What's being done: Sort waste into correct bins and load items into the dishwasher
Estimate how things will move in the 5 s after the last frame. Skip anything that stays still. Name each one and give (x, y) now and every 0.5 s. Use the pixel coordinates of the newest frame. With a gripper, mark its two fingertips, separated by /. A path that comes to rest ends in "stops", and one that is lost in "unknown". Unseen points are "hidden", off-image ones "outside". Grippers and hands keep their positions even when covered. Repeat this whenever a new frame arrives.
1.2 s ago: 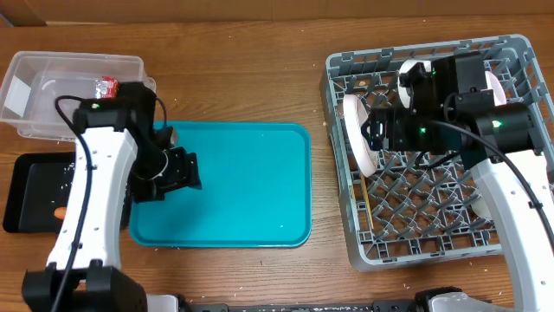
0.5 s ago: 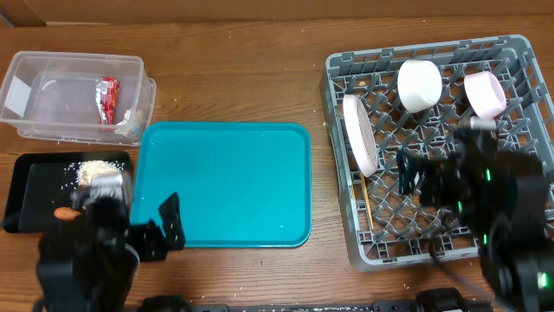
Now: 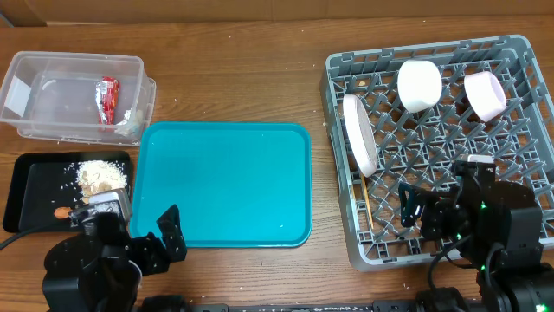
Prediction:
robot's left gripper: (122, 219)/(175, 208) (125, 229)/(178, 218) (125, 229)/(178, 218) (125, 230)/(178, 219) (125, 230)/(178, 219) (125, 230)/(178, 219) (125, 230)/(178, 219) (125, 231)/(178, 219) (134, 216)/(182, 207) (137, 178)/(187, 177) (153, 181)/(200, 185)
robot's right gripper: (400, 191)/(448, 191) (400, 191)/(448, 191) (415, 166)/(467, 165) (406, 171)/(454, 167) (392, 178)/(436, 175) stops

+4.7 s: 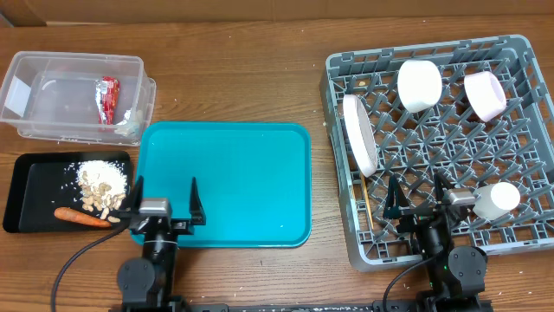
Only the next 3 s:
robot's left gripper: (143, 177)/(193, 178) (154, 181)/(201, 185) stops

